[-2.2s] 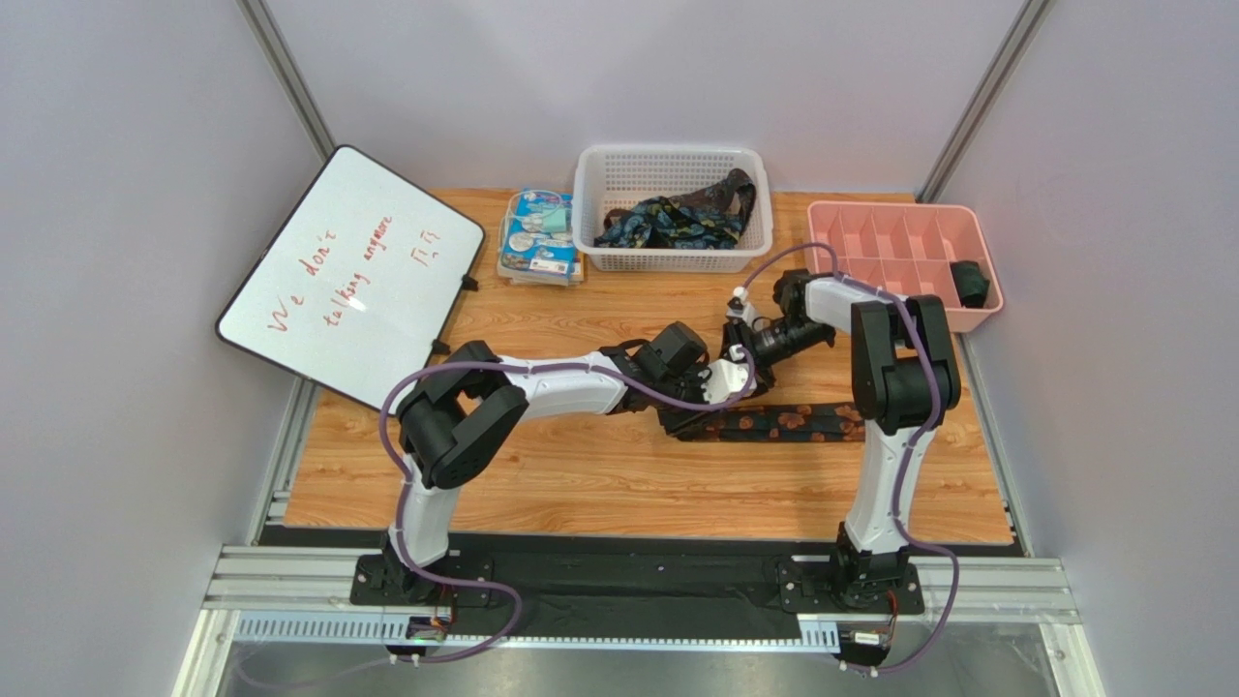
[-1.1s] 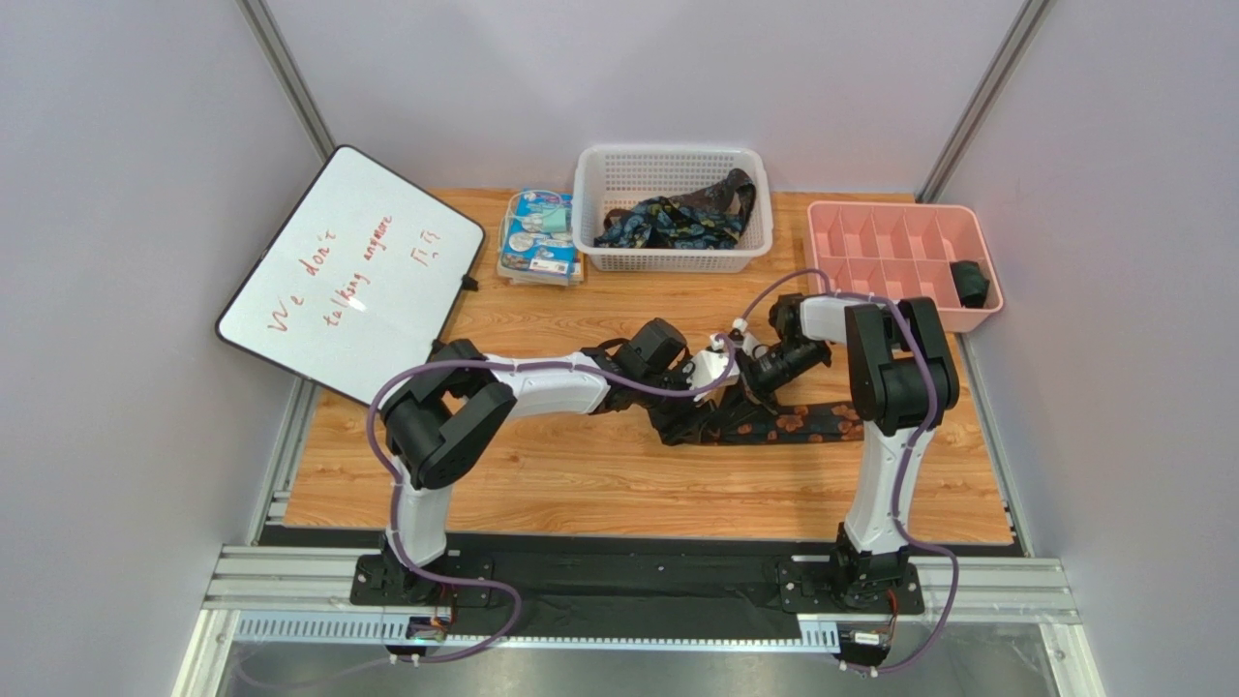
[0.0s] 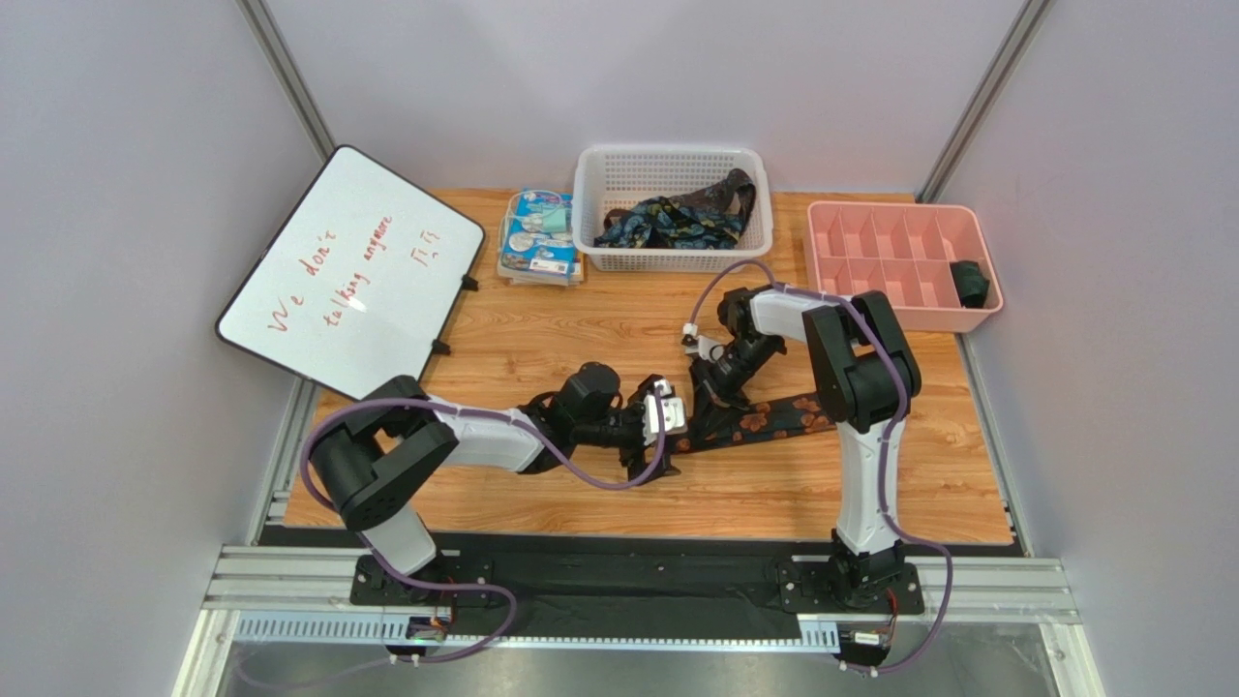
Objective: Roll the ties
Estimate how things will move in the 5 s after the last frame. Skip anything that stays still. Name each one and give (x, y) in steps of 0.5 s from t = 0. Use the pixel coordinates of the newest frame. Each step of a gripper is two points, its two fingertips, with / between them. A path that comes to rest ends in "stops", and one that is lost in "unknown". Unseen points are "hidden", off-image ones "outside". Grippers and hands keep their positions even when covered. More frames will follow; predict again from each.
dark tie with orange flowers: (771, 420) (768, 417) (766, 415) (759, 419) (753, 423) (753, 422) (753, 421) (753, 418) (752, 416) (745, 416) (736, 414)
robot's left gripper: (675, 417)/(680, 469) (683, 428)/(685, 440) (679, 430)/(681, 439) (668, 420)/(671, 429) (667, 427)/(670, 436) (668, 426)/(671, 435) (669, 424)/(672, 433) (671, 424)/(674, 433) (672, 424)/(675, 433) (666, 418)/(676, 443) (658, 411)/(671, 450)
robot's right gripper: (694, 442)/(694, 442) (691, 442)/(691, 442) (716, 414)/(723, 418) (719, 427)/(720, 427) (725, 404)/(728, 405) (762, 264)/(807, 264) (733, 367)/(752, 389) (686, 410)/(696, 421) (675, 414)/(685, 422) (681, 422)/(681, 422) (689, 428)/(689, 428)

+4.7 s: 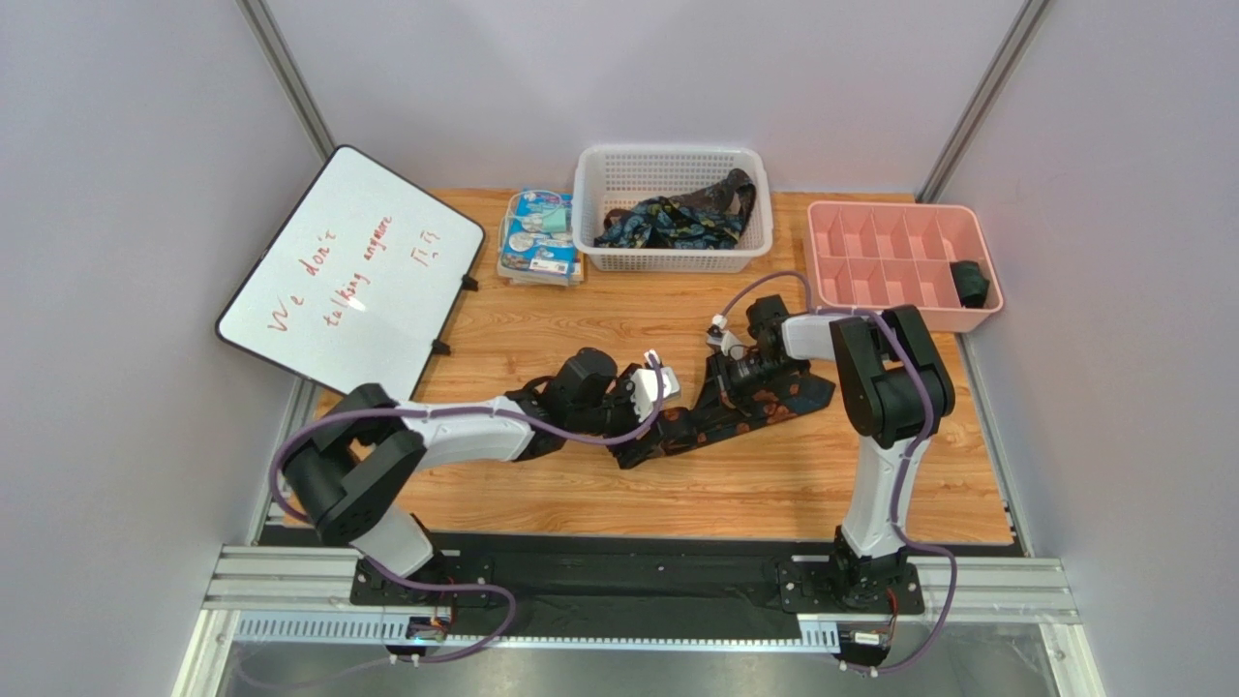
robot's right gripper: (687, 428)/(687, 428) (689, 428)/(689, 428) (685, 411)/(698, 420) (677, 426)/(682, 429) (684, 431)/(684, 431) (681, 421)/(681, 421) (699, 383)/(708, 389) (705, 413)/(713, 417) (694, 403)/(711, 412) (662, 419)/(670, 425) (675, 431)/(675, 431)

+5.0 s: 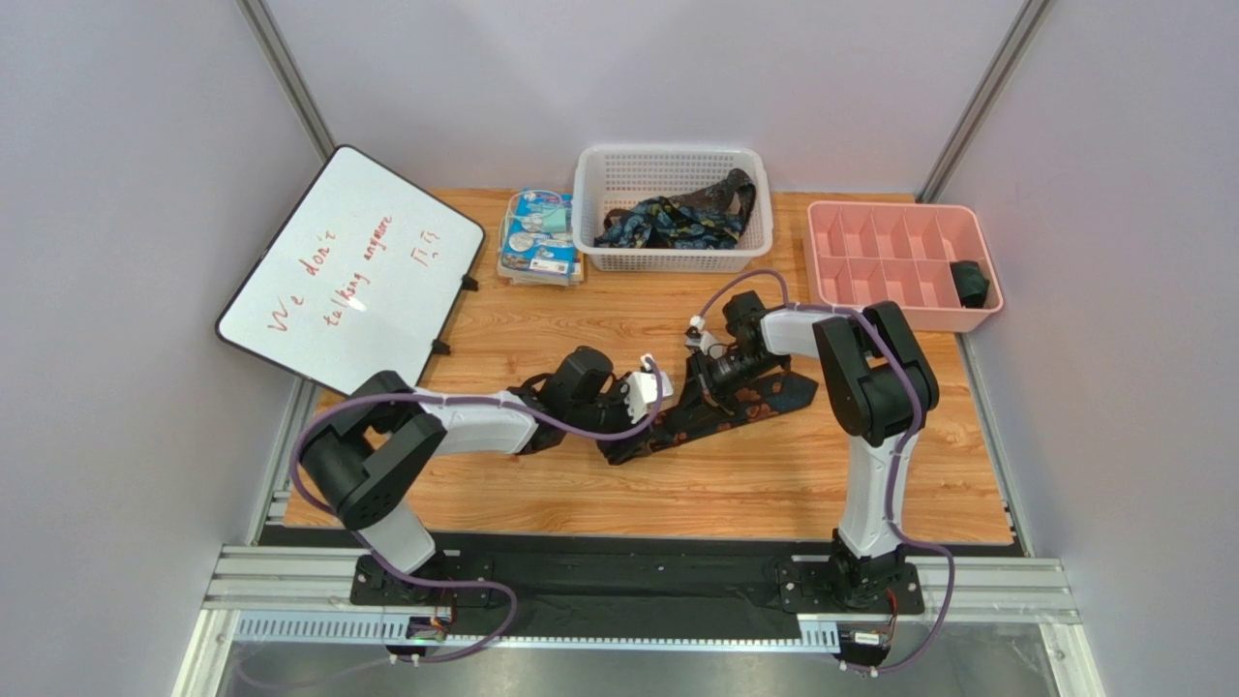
robot's left gripper: (640, 423)/(650, 451) (654, 413)/(665, 453) (666, 421)/(670, 434) (657, 424)/(662, 437) (659, 424)/(663, 437) (661, 423)/(664, 437) (656, 419)/(663, 448) (658, 400)/(669, 441) (676, 408)/(684, 429) (667, 418)/(669, 433) (665, 419)/(666, 434)
robot's right gripper: (673, 430)/(673, 430) (679, 431)/(679, 431) (682, 427)/(683, 428) (703, 418)/(707, 420) (696, 411)/(712, 420) (678, 418)/(693, 428) (682, 426)/(682, 426) (688, 423)/(688, 423) (687, 423)/(687, 423) (691, 421)/(704, 426) (687, 407)/(706, 420)

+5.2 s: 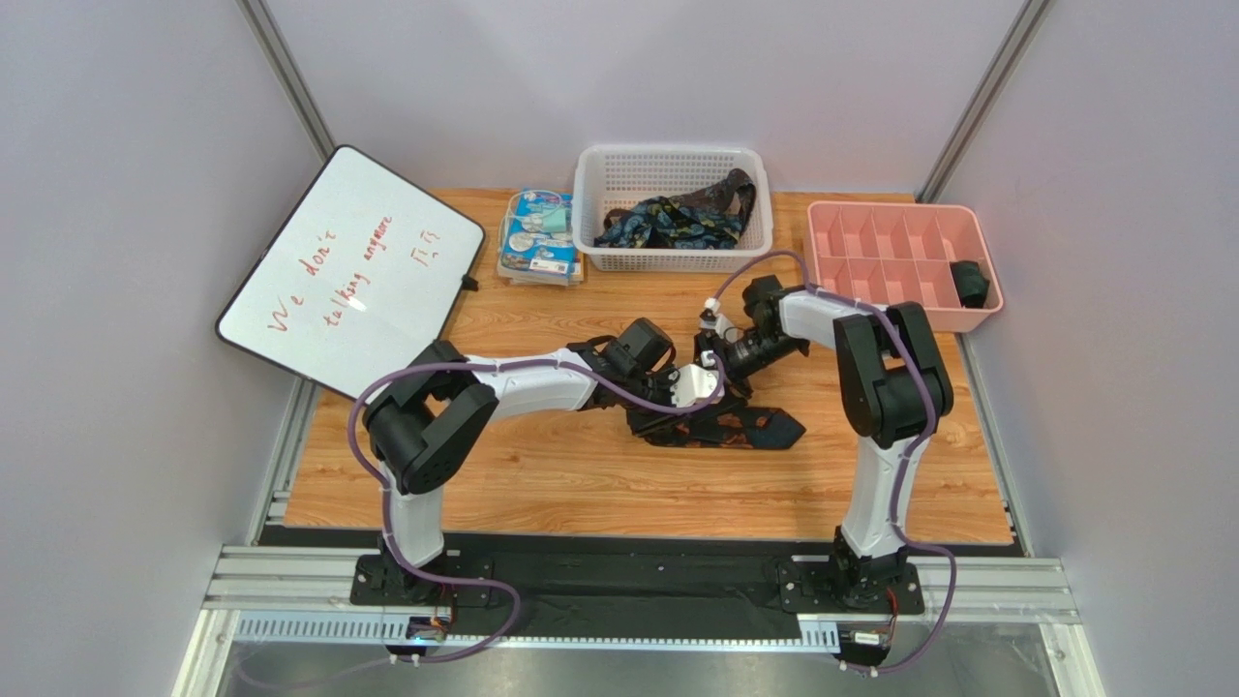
robot's left gripper: (665, 419)/(667, 434) (659, 413)/(664, 444) (671, 393)/(684, 431) (686, 415)/(692, 431) (690, 418)/(694, 436) (691, 420)/(695, 437) (659, 410)/(670, 443) (688, 396)/(701, 436) (705, 407)/(721, 441) (710, 423)/(713, 431) (703, 418)/(709, 430)
robot's right gripper: (679, 410)/(693, 420) (692, 427)/(692, 427) (696, 427)/(696, 427) (696, 426)/(696, 426) (704, 402)/(722, 411) (696, 416)/(701, 419) (706, 424)/(706, 424) (716, 432)/(716, 432) (716, 432)/(716, 432) (715, 424)/(717, 424) (748, 390)/(756, 392)

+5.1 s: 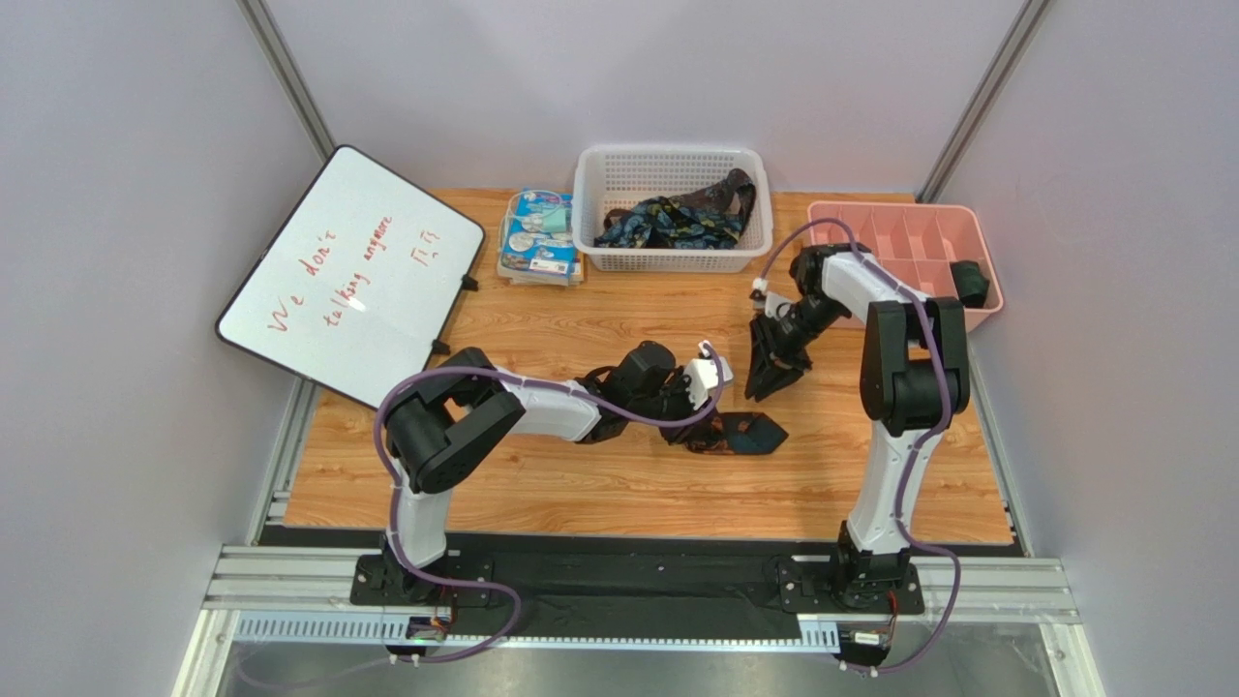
robot's right gripper: (747, 396)/(754, 399) (739, 427)/(743, 428) (734, 418)/(738, 419) (704, 396)/(719, 406) (697, 403)/(707, 410) (705, 411)/(705, 412) (717, 431)/(718, 431) (720, 436)/(720, 436) (720, 418)/(722, 419) (729, 418)/(766, 440) (705, 415)/(739, 439)

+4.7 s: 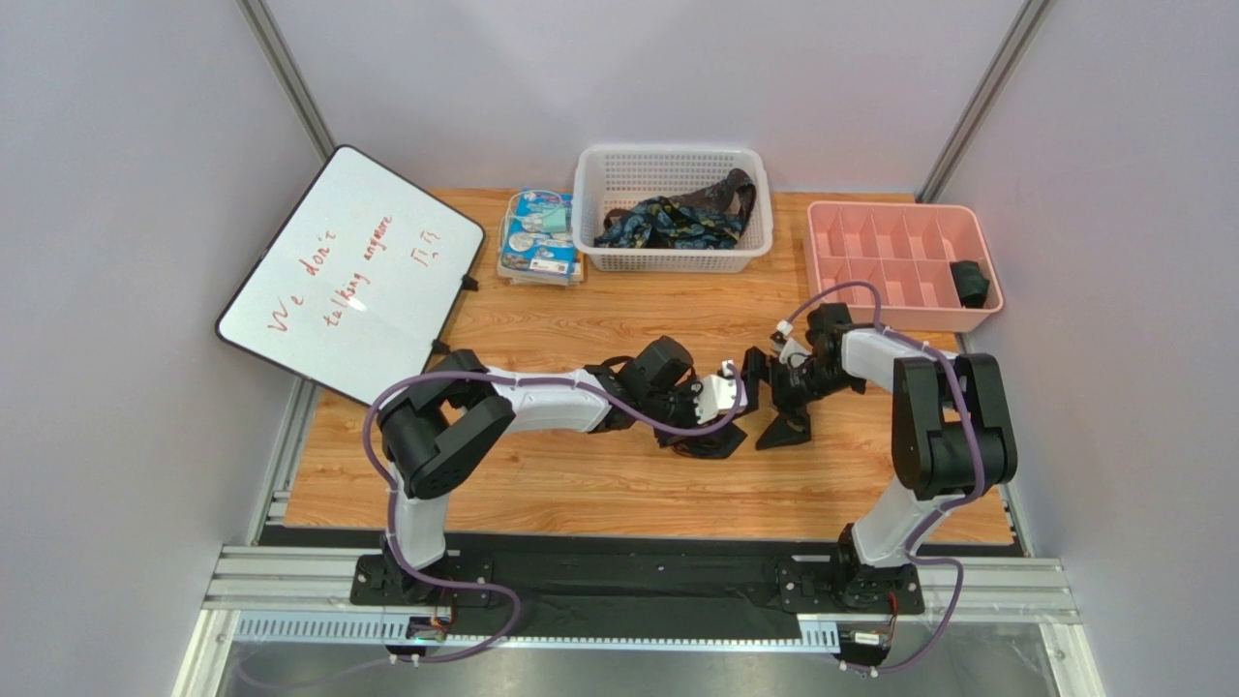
dark tie with orange flowers: (701, 432) (699, 430) (696, 428) (695, 428) (694, 427) (718, 390) (874, 264) (933, 255) (935, 278) stops
robot's left gripper: (695, 430)/(697, 439) (691, 428)/(693, 437) (690, 428)/(692, 436) (690, 427)/(693, 435) (686, 418)/(694, 442) (659, 395)/(675, 441) (618, 377)/(640, 421) (601, 387)/(625, 430) stops
robot's right gripper: (719, 422)/(755, 446) (699, 409)/(727, 432) (692, 406)/(713, 420) (688, 410)/(710, 425) (698, 415)/(700, 416) (719, 394)/(721, 395) (898, 224)/(901, 225) (946, 254)/(949, 254) (945, 268)/(948, 268) stops

